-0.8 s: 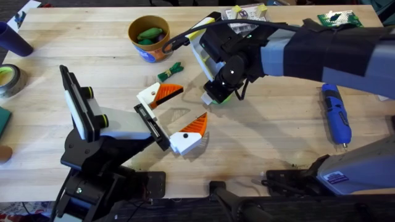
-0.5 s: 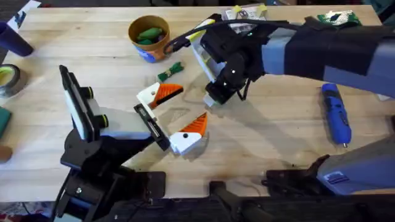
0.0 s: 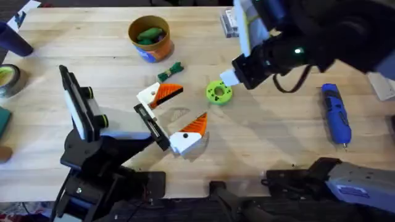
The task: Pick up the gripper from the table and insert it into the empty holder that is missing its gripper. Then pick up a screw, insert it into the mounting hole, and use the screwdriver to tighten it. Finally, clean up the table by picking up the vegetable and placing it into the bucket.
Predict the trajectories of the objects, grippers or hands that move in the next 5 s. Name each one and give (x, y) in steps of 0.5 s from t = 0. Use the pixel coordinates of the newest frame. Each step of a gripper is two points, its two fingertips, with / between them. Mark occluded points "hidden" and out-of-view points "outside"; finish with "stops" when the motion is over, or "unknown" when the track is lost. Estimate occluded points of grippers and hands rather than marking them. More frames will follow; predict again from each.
robot's right gripper: (227, 76)/(234, 71) (218, 95)/(225, 90) (212, 106)/(217, 101) (211, 103)/(215, 98) (211, 101)/(216, 96) (211, 99)/(214, 96) (213, 98)/(213, 98) (218, 97)/(218, 97) (206, 60)/(206, 60) (174, 60)/(174, 60) (151, 84)/(151, 84)

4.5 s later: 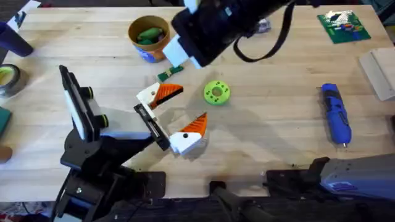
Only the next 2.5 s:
robot's right gripper: (174, 60)/(174, 60) (151, 84)/(151, 84) (154, 92)/(154, 92) (152, 88)/(152, 88) (152, 88)/(152, 88) (153, 91)/(153, 91)

